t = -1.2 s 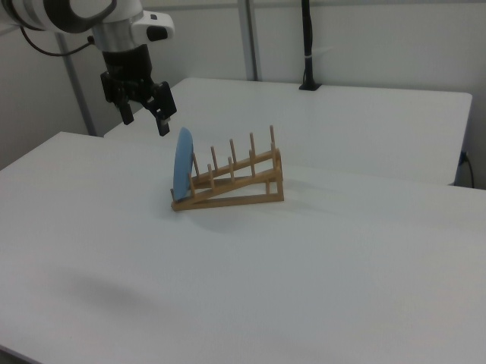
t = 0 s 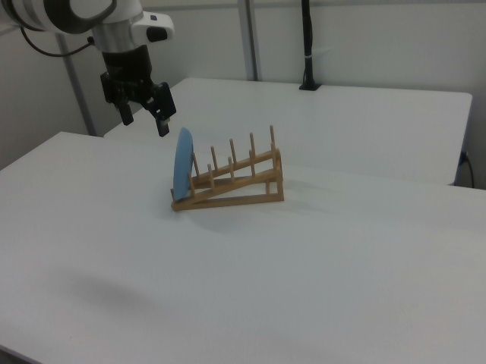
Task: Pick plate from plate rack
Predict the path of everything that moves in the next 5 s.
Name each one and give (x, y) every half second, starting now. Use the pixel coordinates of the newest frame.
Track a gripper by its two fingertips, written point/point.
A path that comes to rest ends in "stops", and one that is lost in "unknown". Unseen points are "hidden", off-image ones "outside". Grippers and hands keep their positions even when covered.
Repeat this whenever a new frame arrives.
blue plate: (183, 164) (183, 164) (183, 164) (183, 164) (183, 164) (183, 164) (185, 162) (186, 160) (188, 158) (187, 156) (181, 146)
gripper: (164, 134)/(132, 124) (172, 136)/(134, 131) (200, 114)/(169, 108) (195, 111)/(167, 108) (197, 130)/(176, 131) (191, 137)/(177, 138) (186, 140)/(181, 141) (187, 142)/(185, 143) (188, 142)/(186, 142) (189, 140)/(187, 140) (188, 133)/(186, 133)

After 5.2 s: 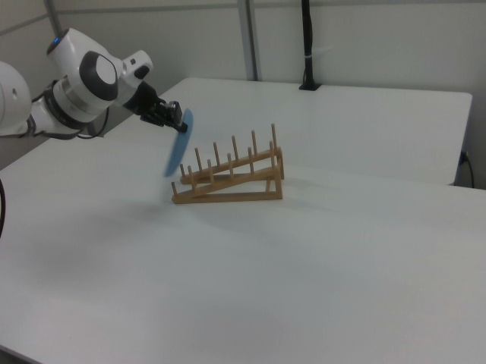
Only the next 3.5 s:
blue plate: (178, 143) (169, 162) (159, 180) (163, 208) (187, 249) (198, 267) (200, 269) (202, 271)
gripper: (186, 128)/(184, 128) (178, 118)/(177, 118) (185, 147)/(183, 147) (208, 208)/(205, 208) (230, 253)/(228, 253) (246, 274)/(244, 274) (263, 263)/(237, 257) (223, 176)/(186, 161)

